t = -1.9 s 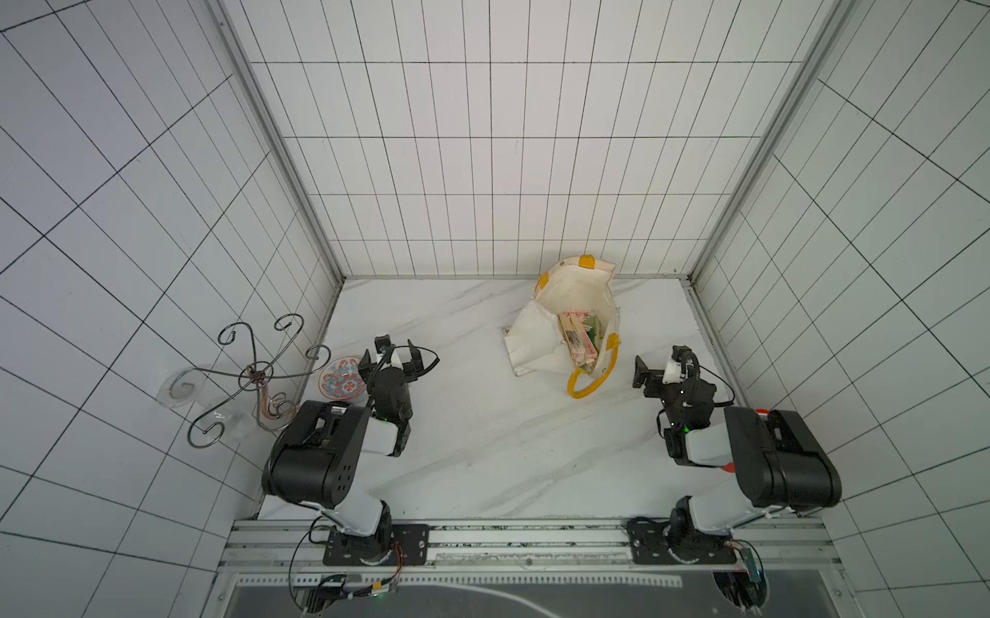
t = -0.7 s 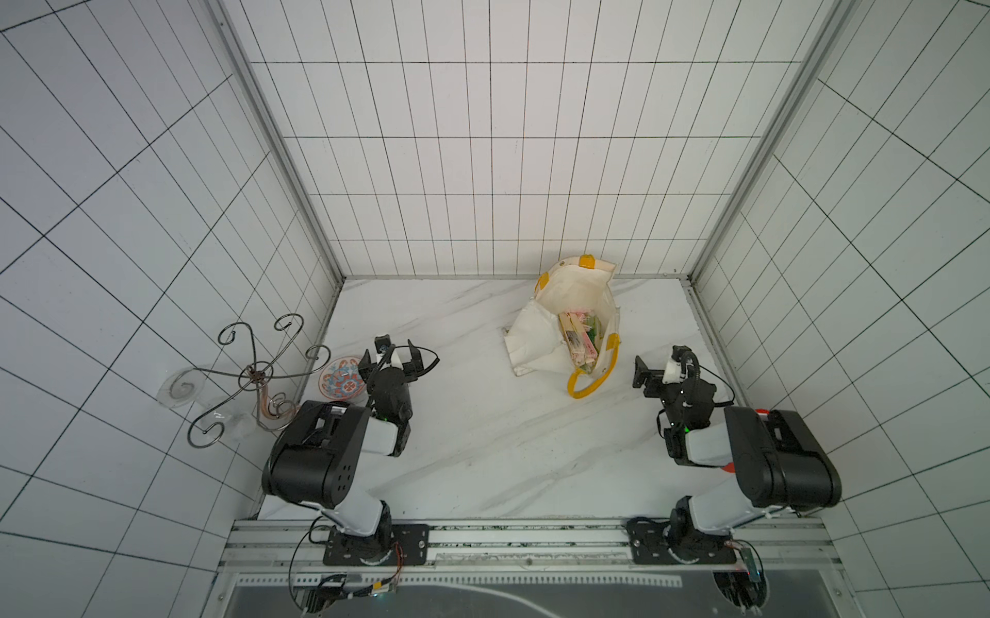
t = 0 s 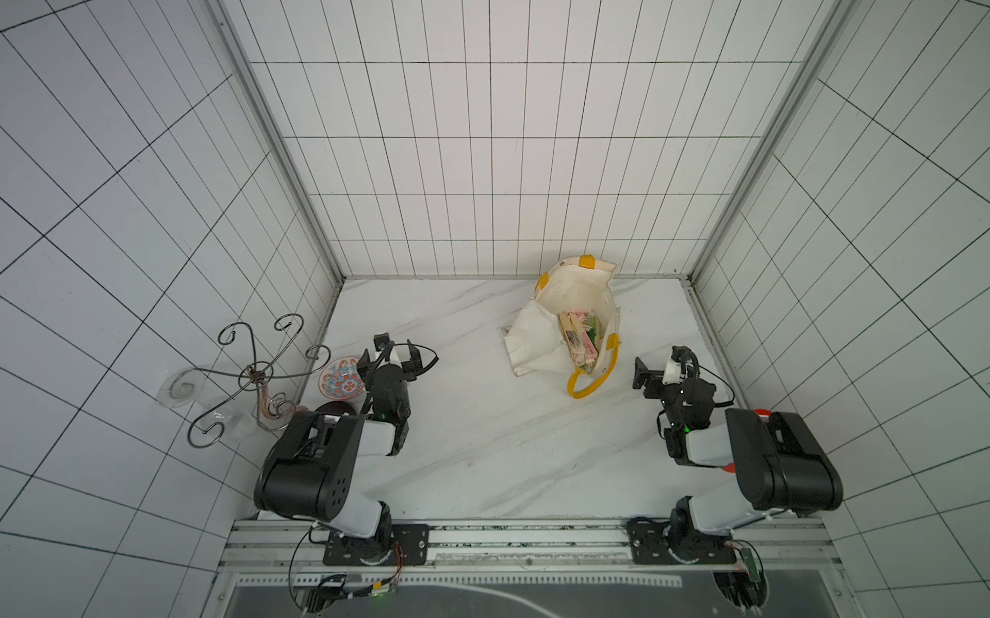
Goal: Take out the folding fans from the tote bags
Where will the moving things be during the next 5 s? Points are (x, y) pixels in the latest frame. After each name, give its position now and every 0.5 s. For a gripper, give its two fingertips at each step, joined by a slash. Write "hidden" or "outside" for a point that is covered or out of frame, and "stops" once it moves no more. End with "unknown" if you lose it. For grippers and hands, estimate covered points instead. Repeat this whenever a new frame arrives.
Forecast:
cream tote bag with yellow handles: (563, 321) (563, 321) (563, 321) (563, 321) (563, 321) (557, 323) (534, 331) (512, 340) stops
bamboo folding fan with grey ribs: (575, 340) (575, 340) (575, 340) (575, 340) (576, 340) (572, 341) (546, 345) (520, 348) stops
bamboo folding fan with pink ribs: (583, 338) (583, 338) (583, 338) (583, 338) (583, 338) (578, 339) (551, 342) (525, 345) stops
robot's left gripper: (368, 352)/(406, 343) (372, 304)/(412, 296) (456, 257)/(492, 255) (508, 269)/(544, 275) (526, 275)/(560, 283) (534, 287)/(536, 288) (493, 296)/(495, 297) (473, 319)/(481, 320) (455, 302)/(489, 307) (450, 272)/(489, 281) (463, 282)/(498, 294)
robot's right gripper: (637, 359)/(675, 360) (664, 338)/(704, 350) (671, 330)/(708, 349) (658, 339)/(693, 358) (650, 342)/(684, 361) (634, 347)/(667, 363) (600, 342)/(632, 352) (581, 341)/(612, 350) stops

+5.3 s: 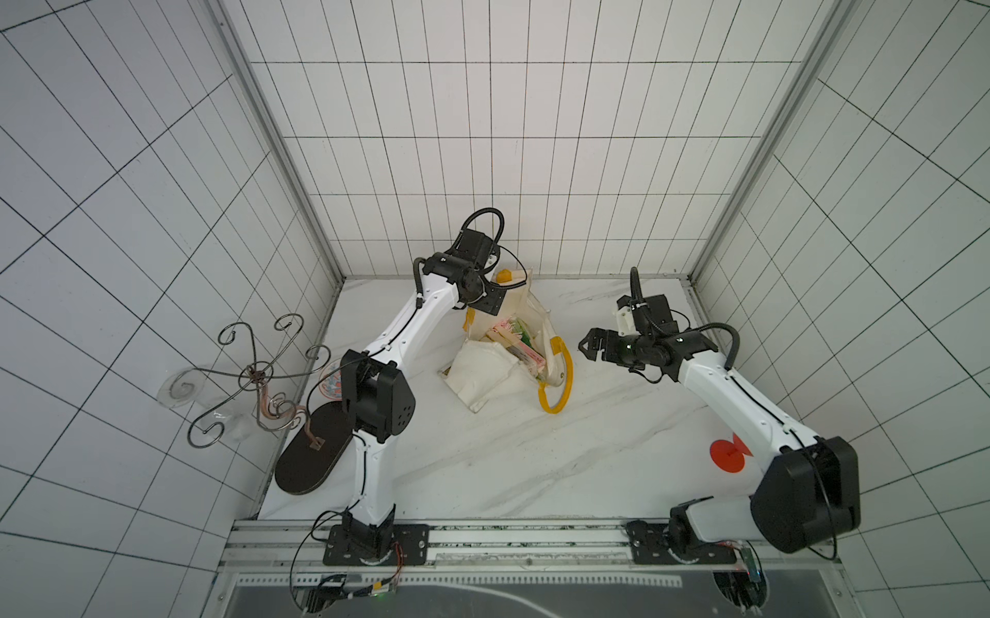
cream tote bag with yellow handles: (507, 341) (503, 339) (497, 335) (487, 334) stops
bamboo folding fan with grey ribs: (515, 349) (509, 347) (498, 340) (487, 331) (495, 346) (496, 347) (495, 344) (493, 341) (495, 341) (497, 340) (506, 333)
bamboo folding fan with pink ribs: (520, 346) (516, 343) (507, 337) (493, 329) (500, 345) (501, 346) (494, 344) stops
robot's left gripper: (472, 295)/(500, 305) (485, 298)/(487, 298) (480, 274)/(482, 275) (485, 277)/(486, 277) (491, 293)/(492, 293) stops
robot's right gripper: (579, 347)/(612, 354) (576, 347)/(608, 352) (576, 346)/(608, 350) (577, 345)/(608, 348) (556, 354)/(579, 352) (521, 374)/(538, 370) (505, 383)/(525, 378) (496, 364)/(513, 361) (496, 366)/(510, 364) (497, 363)/(505, 363) (499, 351)/(506, 350)

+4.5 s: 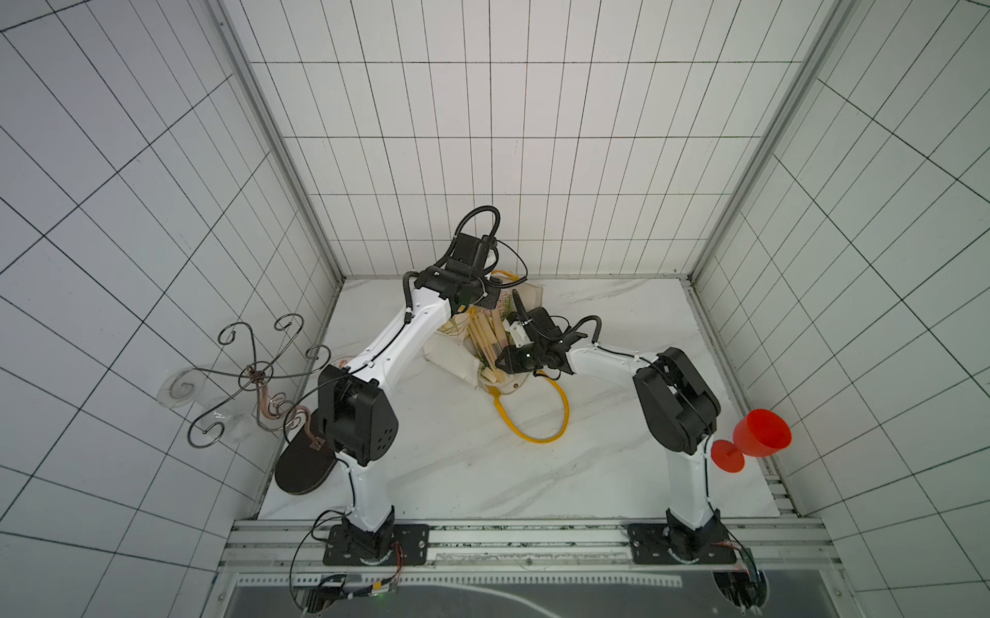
bamboo folding fan with grey ribs: (497, 340) (506, 333) (516, 326) (543, 328) (589, 332) (618, 332) (623, 331) (628, 329) hidden (630, 329) (630, 329)
robot's right gripper: (497, 363)/(505, 363) (499, 351)/(506, 350) (513, 344)/(520, 343) (545, 367)/(553, 366) (597, 358)/(606, 359) (619, 359)/(628, 361) (628, 335)/(636, 337) (625, 340)/(642, 343) (621, 315)/(639, 318) (522, 361)/(538, 356) (496, 374)/(517, 366)

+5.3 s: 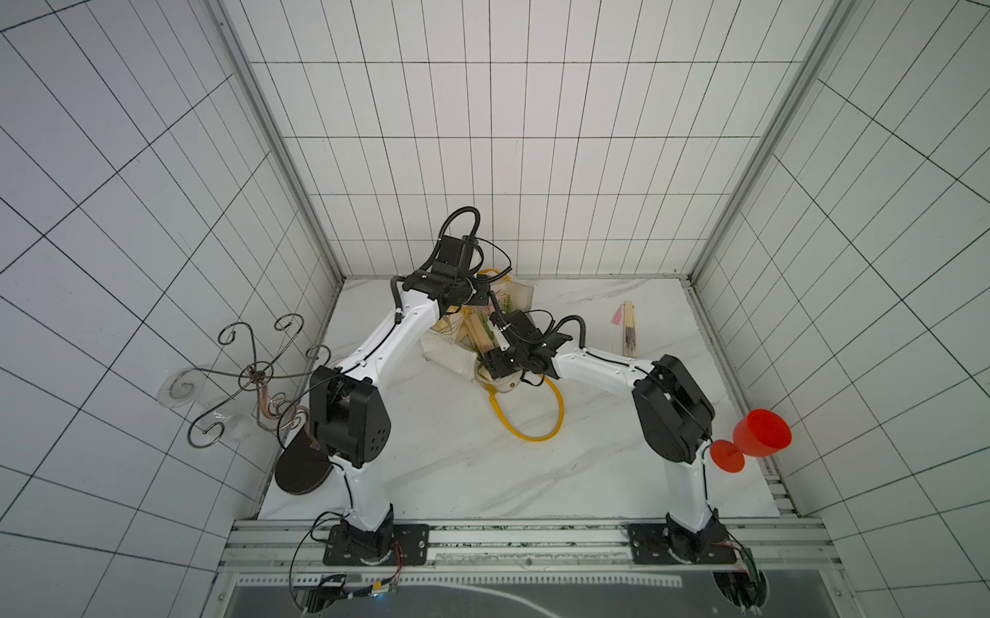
bamboo folding fan with pink ribs: (487, 346) (487, 346) (488, 343) (490, 338) (503, 328) (523, 331) (555, 324) (588, 329) (586, 350) (577, 346) (577, 346)
robot's right gripper: (486, 363)/(508, 355) (485, 362)/(502, 356) (486, 362)/(497, 358) (489, 354)/(497, 351) (498, 341)/(506, 338) (525, 361)/(534, 359) (556, 361)/(566, 359) (600, 344)/(610, 344) (613, 318)/(615, 319) (585, 317)/(605, 322) (561, 340)/(587, 345)

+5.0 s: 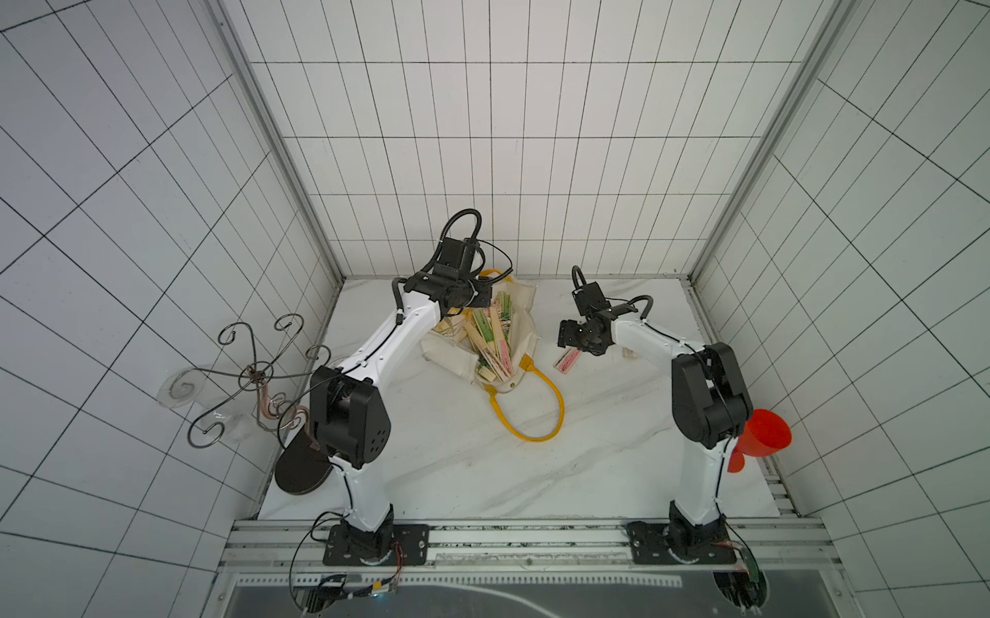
bamboo folding fan with pink ribs: (577, 346) (577, 346) (591, 329) (611, 324) stops
robot's right gripper: (561, 340)/(587, 345) (567, 350)/(586, 354) (590, 331)/(598, 332) (602, 327)/(619, 329) (596, 301)/(615, 302) (512, 353)/(528, 345) (492, 365)/(506, 357) (477, 348)/(493, 340) (473, 346)/(489, 337) (471, 348)/(486, 340) (470, 360)/(485, 351)

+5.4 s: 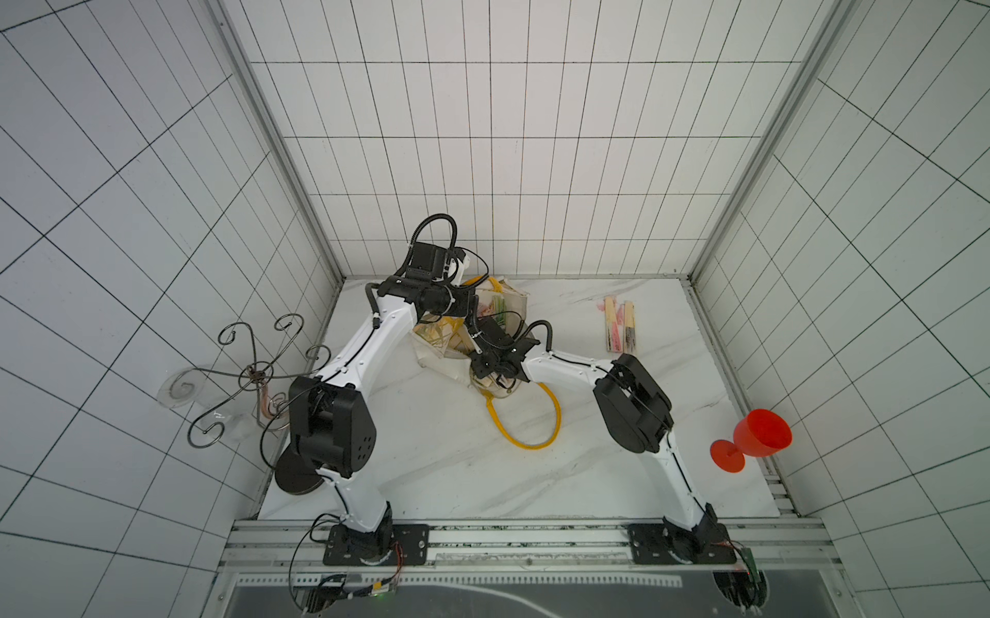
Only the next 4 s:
plain bamboo folding fan: (483, 352) (483, 352) (483, 352) (485, 350) (502, 351) (537, 360) (588, 334) (596, 335) (597, 332)
robot's right gripper: (471, 360)/(485, 352) (480, 357)/(492, 349) (479, 358)/(485, 354) (481, 351)/(488, 347) (495, 346)/(502, 342) (531, 360)/(540, 357) (591, 326)/(600, 326) (593, 339)/(601, 339) (593, 328)/(601, 329)

